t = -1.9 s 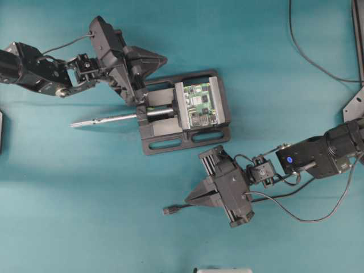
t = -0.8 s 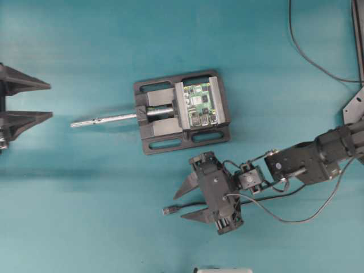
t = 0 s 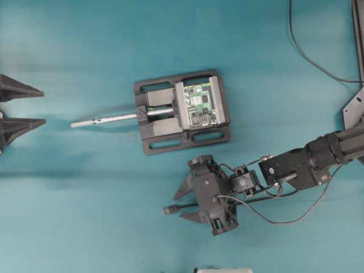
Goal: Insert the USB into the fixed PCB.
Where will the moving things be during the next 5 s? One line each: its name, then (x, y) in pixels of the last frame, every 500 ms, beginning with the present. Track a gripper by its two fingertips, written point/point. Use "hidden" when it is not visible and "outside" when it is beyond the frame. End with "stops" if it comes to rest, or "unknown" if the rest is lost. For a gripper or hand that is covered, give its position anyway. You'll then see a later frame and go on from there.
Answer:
black USB plug: (171, 210) (171, 210) (171, 210) (171, 208) (171, 209) (173, 205) (176, 200) (179, 196) (193, 172) (207, 154) (215, 153)
robot's right gripper: (183, 222)/(175, 199) (180, 222)/(173, 198) (179, 223)/(173, 202) (181, 223)/(176, 206) (187, 227)/(183, 214) (190, 225)/(187, 216) (187, 224)/(185, 214) (184, 202)/(185, 192) (198, 168)/(205, 160) (212, 157)/(221, 152) (216, 161)/(225, 157)

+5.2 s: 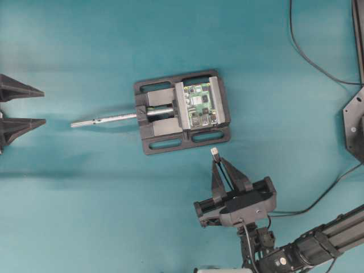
black USB plug: (216, 155) (218, 147) (217, 141) (217, 135) (216, 132) (216, 129) stops
robot's right gripper: (220, 161)/(230, 157) (221, 152)/(231, 150) (222, 149)/(233, 146) (220, 141)/(231, 138) (220, 137)/(230, 134) (218, 135)/(229, 133) (218, 134)/(229, 132) (218, 133)/(228, 130) (217, 131)/(228, 129) stops

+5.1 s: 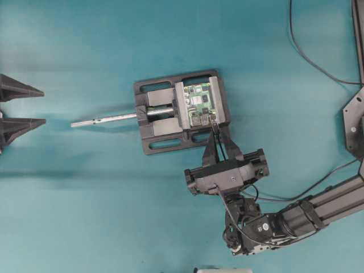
robot's right gripper: (217, 130)/(228, 127) (216, 128)/(226, 126) (215, 127)/(225, 125) (214, 125)/(224, 122) (213, 123)/(224, 120) (213, 122)/(224, 119) (211, 119)/(221, 116) (213, 120)/(224, 118) (215, 120)/(225, 118) (215, 119)/(226, 117) (215, 121)/(228, 119)

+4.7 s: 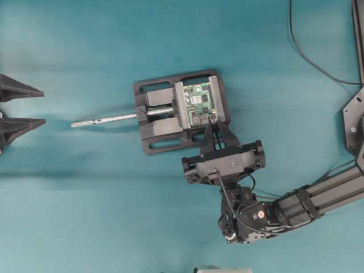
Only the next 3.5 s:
robot's right gripper: (216, 120)/(227, 117) (215, 123)/(228, 120) (216, 125)/(229, 122) (213, 134)/(235, 129) (224, 133)/(246, 126) (244, 121)/(262, 107) (273, 103)/(285, 85) (290, 89)/(300, 71)

